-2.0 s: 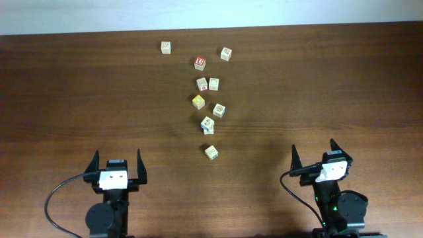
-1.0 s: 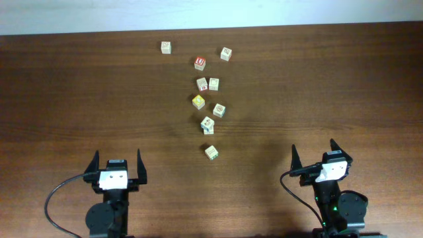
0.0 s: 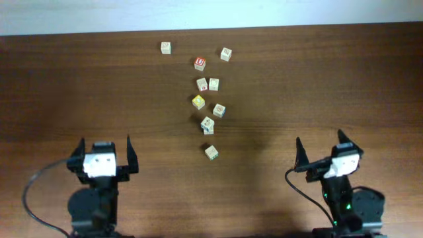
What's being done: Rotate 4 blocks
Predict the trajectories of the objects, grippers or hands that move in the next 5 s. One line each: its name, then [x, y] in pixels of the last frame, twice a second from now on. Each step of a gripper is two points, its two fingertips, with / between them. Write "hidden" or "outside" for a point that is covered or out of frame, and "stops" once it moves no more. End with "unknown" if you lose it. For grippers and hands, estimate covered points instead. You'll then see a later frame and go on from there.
wooden block with green B and red E: [211, 153] [211, 153] [211, 153] [211, 153] [211, 153] [211, 153] [212, 153] [228, 134] [236, 128] stops
wooden block with blue 5: [208, 124] [208, 124] hidden hidden [197, 114] stops
robot's left gripper: [86, 140]/[127, 138] [102, 88]/[139, 93] [137, 81]/[161, 83] [89, 90]/[121, 79] [94, 89]/[124, 79] [114, 88]/[143, 80] [111, 87]/[141, 78] [111, 87]/[141, 79] [111, 89]/[141, 81] [105, 89]/[135, 81] [96, 92]/[126, 82]
robot's right gripper: [299, 138]/[336, 130] [288, 103]/[320, 96] [220, 101]/[233, 102] [206, 124]/[221, 123] [197, 120]/[212, 117] [203, 154]/[217, 149] [206, 155]/[217, 148] [225, 133]/[231, 132] [233, 125]/[243, 124] [215, 95]/[229, 97] [217, 111]/[222, 112]

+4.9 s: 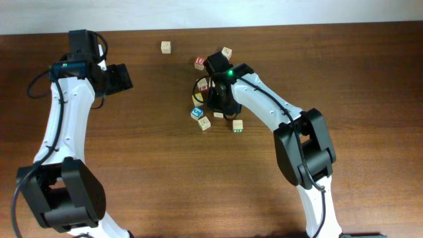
wooden block with blue 5: [197, 114] [197, 114] [197, 114] hidden hidden hidden hidden [198, 115] [197, 116] [198, 120] [198, 129]
wooden block with round picture: [219, 112] [225, 124] [225, 129] stops
plain wooden picture block: [204, 124] [204, 124] [204, 124] [204, 124] [206, 125] [210, 131] stops
robot's right gripper: [215, 109]/[222, 110] [223, 122]/[228, 123] [217, 126]/[230, 127] [193, 119]/[205, 114] [197, 126]/[207, 120] [207, 130]/[214, 129] [205, 128]/[217, 126] [189, 110]/[203, 102] [189, 115]/[198, 109] [193, 117]/[200, 115] [192, 129]/[201, 128]

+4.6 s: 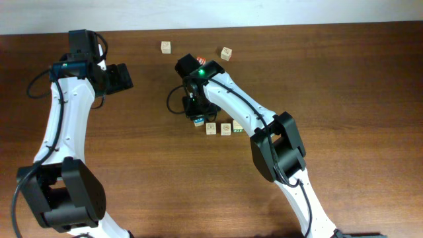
wooden block with blue 5: [198, 120] [198, 131] [198, 131] [199, 130] [199, 130] [199, 130] [201, 130] [203, 131] stops
robot's left gripper: [94, 92]/[126, 81] [94, 92]/[126, 81] [85, 64]/[109, 56] [124, 91]/[124, 91] [169, 125]/[169, 125] [184, 123]/[184, 123] [194, 131]/[194, 131] [199, 123]/[199, 123] [190, 119]/[190, 119] [196, 134]/[196, 134] [200, 126]/[200, 126]
robot's right gripper: [194, 118]/[201, 117] [193, 129]/[203, 128] [205, 63]/[221, 63] [235, 93]/[235, 93] [236, 126]/[236, 126] [251, 130]/[251, 130] [247, 127]/[248, 127] [242, 130]/[242, 130] [243, 123]/[243, 123] stops

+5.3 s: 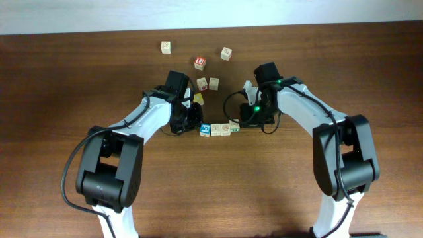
robot's left gripper: [200, 125]/[200, 125] [193, 119]/[193, 119] [191, 118]/[191, 118] [191, 118]/[191, 118] [193, 125]/[193, 125] [190, 124]/[190, 124] [200, 130]/[200, 130] [203, 133]/[203, 133] [200, 116]/[200, 116] [211, 145]/[211, 145] [212, 144]/[212, 144]
robot's right gripper: [241, 126]/[241, 126] [241, 106]/[241, 106] [233, 118]/[233, 118] [230, 119]/[230, 119] [253, 116]/[253, 116] [251, 127]/[251, 127] stops

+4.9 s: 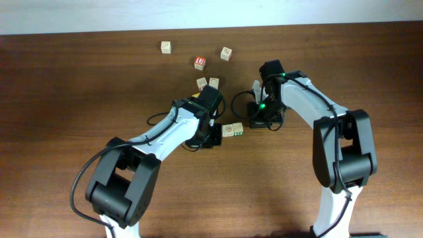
wooden block with green B and red E: [238, 129] [238, 129] [238, 129] [237, 129] [237, 130] [234, 130] [231, 131] [230, 131] [232, 130] [230, 130] [228, 130]
wooden block with blue 5: hidden hidden hidden hidden [208, 133] [205, 133] [202, 132] [201, 132] [203, 132] [201, 132] [199, 132]
wooden block with round picture: [228, 130] [228, 130] [228, 130] [227, 131] [227, 131] [224, 131] [222, 131] [220, 131] [222, 130] [220, 130] [218, 130]
plain wooden picture block: hidden hidden hidden hidden [217, 132] [215, 132] [212, 132] [211, 132] [212, 131] [211, 131] [209, 131]
robot's left gripper: [212, 144]/[212, 144] [213, 142]/[213, 142] [213, 140]/[213, 140] [189, 118]/[189, 118] [199, 132]/[199, 132] [203, 131]/[203, 131] [198, 131]/[198, 131] [195, 131]/[195, 131] [186, 132]/[198, 130] [192, 131]/[194, 131] [185, 131]/[195, 130]
robot's right gripper: [251, 126]/[251, 126] [251, 126]/[251, 126] [251, 126]/[251, 126] [250, 126]/[251, 126] [242, 128]/[243, 128] [242, 129]/[242, 129] [237, 131]/[237, 131] [235, 132]/[235, 132] [238, 131]/[242, 131] [233, 130]/[245, 131] [235, 130]/[250, 132]

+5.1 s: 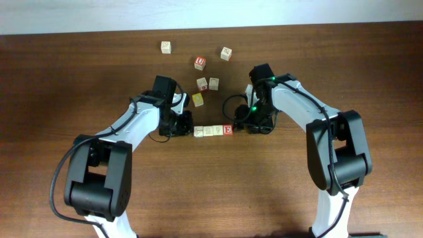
robot's right gripper: [233, 130]/[248, 132] [237, 131]/[252, 133] [237, 131]/[254, 133] [238, 132]/[254, 133] [249, 130]/[249, 130] [246, 126]/[246, 126] [240, 127]/[240, 127] [239, 129]/[239, 130] [236, 131]/[236, 131] stops

